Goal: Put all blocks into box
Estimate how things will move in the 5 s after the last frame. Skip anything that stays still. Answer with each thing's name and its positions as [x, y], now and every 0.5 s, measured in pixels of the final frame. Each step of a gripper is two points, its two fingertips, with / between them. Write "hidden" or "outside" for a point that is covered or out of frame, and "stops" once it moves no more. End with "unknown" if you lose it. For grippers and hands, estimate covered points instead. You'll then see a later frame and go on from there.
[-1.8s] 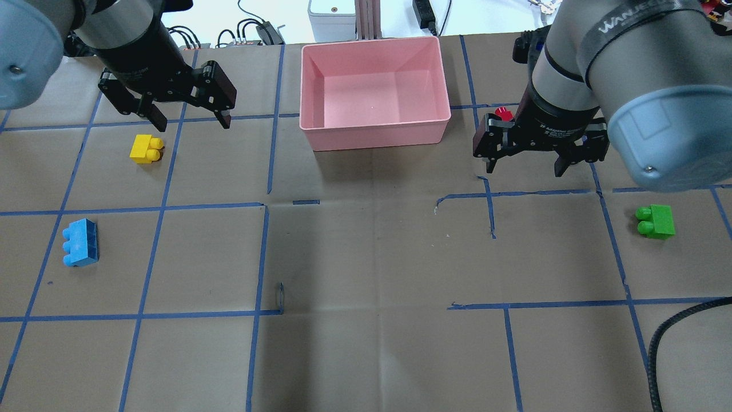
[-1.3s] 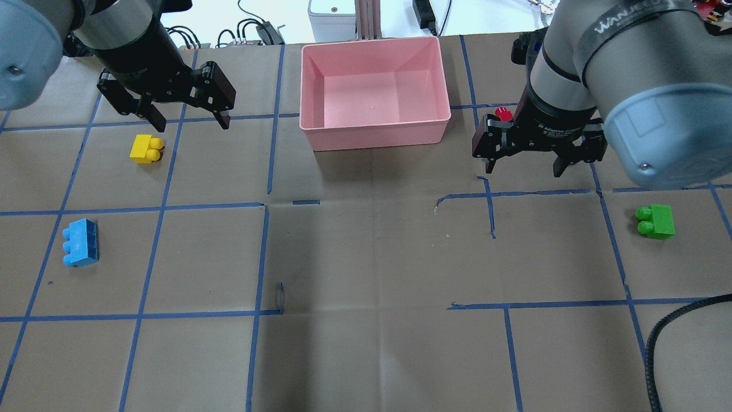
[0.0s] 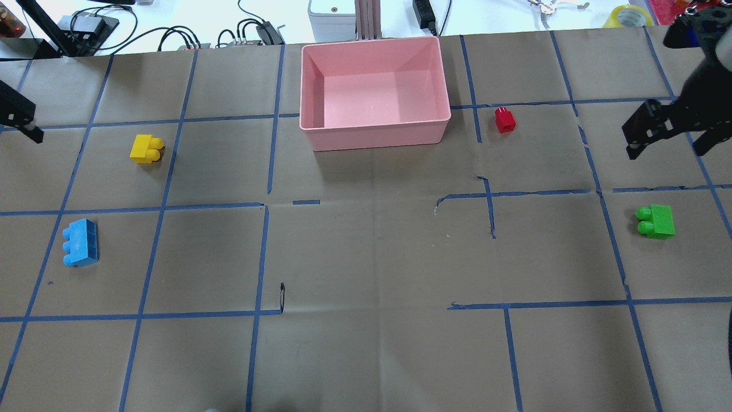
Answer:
green block: [655, 221] [655, 221] [655, 221] [655, 221] [655, 221] [655, 221] [655, 221] [646, 207] [616, 152] [586, 97] [509, 66]
blue block: [80, 243] [80, 243] [80, 243] [80, 243] [80, 243] [80, 243] [80, 243] [80, 243] [80, 244] [79, 245] [63, 234]
robot's left gripper: outside/[45, 140] outside outside/[7, 215] [0, 240]/[43, 224] [31, 246]/[70, 230] [48, 246]/[85, 229] [60, 240]/[96, 223] [61, 243]/[98, 227] [65, 248]/[100, 231] [73, 247]/[96, 236] [63, 247]/[88, 236]
robot's right gripper: [629, 154]/[690, 151] [669, 174]/[727, 176] [667, 199]/[718, 201] [658, 210]/[705, 213] [648, 209]/[694, 211] [635, 209]/[678, 211] [631, 215]/[673, 217] [638, 218]/[667, 219] [663, 187]/[695, 187] [621, 96]/[654, 92] [457, 49]/[483, 53]

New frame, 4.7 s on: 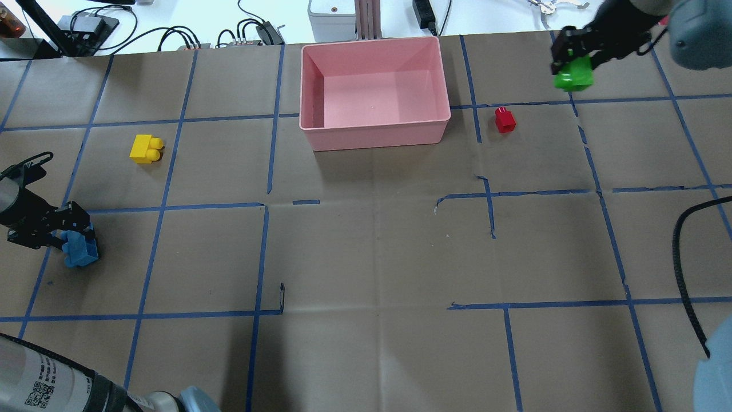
green block: [574, 74] [463, 60] [385, 51] [385, 79] [387, 95] stops
blue block: [79, 245] [52, 226] [29, 200] [56, 139] [141, 89] [240, 63] [317, 66] [334, 83] [338, 93] [340, 103] [342, 111]
red block: [504, 119] [504, 119] [504, 119] [504, 119] [504, 119] [504, 119] [504, 119] [504, 119] [508, 106] [511, 93] [497, 77]
robot's left gripper: [71, 248]/[94, 237] [53, 241]/[78, 230] [18, 196]/[47, 186] [38, 131]/[69, 125] [127, 84]/[157, 84] [237, 59]/[265, 58] [307, 64]/[333, 62] [324, 82]/[350, 79] [314, 67]/[353, 59] [243, 41]/[285, 32] [131, 54]/[174, 48]
robot's right gripper: [554, 70]/[585, 68] [412, 43]/[437, 48] [369, 44]/[393, 49] [369, 37]/[406, 44] [460, 44]/[501, 44] [506, 75]/[547, 71] [503, 94]/[541, 89] [497, 121]/[533, 116] [495, 130]/[527, 125] [499, 123]/[512, 122] [505, 78]/[519, 77]

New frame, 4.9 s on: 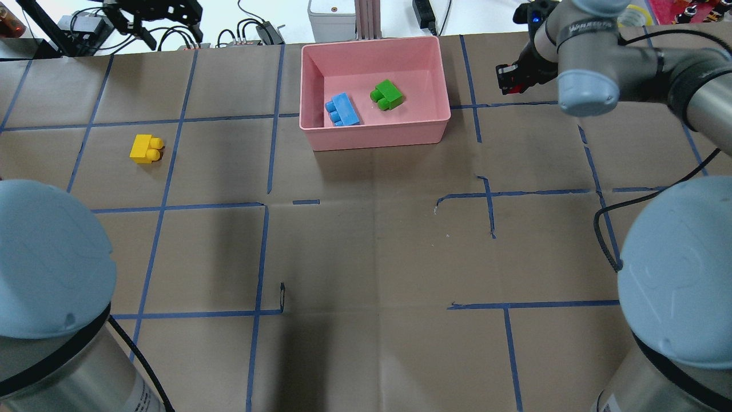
red block: [514, 82] [449, 61] [394, 60] [361, 100] stops
yellow block: [146, 149] [146, 149] [146, 149] [146, 149] [146, 149] [145, 149] [149, 131] [158, 101] [166, 71] [223, 60] [314, 63]
robot's left gripper: [158, 48]/[201, 41] [79, 76]/[119, 76] [92, 108]/[127, 111] [124, 138]/[156, 141] [134, 148]/[165, 151] [137, 149]/[164, 152] [138, 145]/[158, 147] [112, 105]/[135, 108] [121, 68]/[147, 69] [235, 58]/[263, 54] [311, 68]/[337, 64]
robot's right gripper: [504, 92]/[518, 91] [455, 53]/[469, 56] [381, 54]/[394, 59] [365, 54]/[397, 67] [381, 63]/[420, 76] [459, 109]/[509, 107] [503, 170]/[566, 166] [508, 195]/[572, 195] [508, 191]/[572, 191] stops

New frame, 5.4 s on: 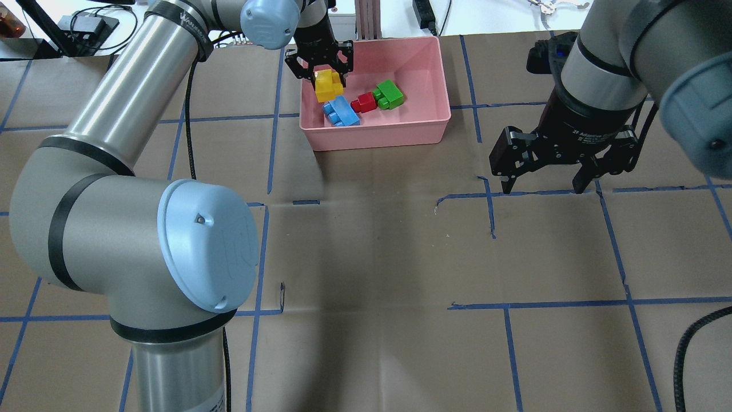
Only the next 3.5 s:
yellow block: [328, 85] [318, 120] stops
robot's left gripper: [318, 87]/[342, 83] [311, 86]/[348, 79] [276, 58]/[320, 51] [187, 66]/[238, 62] [167, 122]/[222, 120] [175, 139]/[230, 141] [178, 132]/[233, 136] [179, 128]/[234, 131]

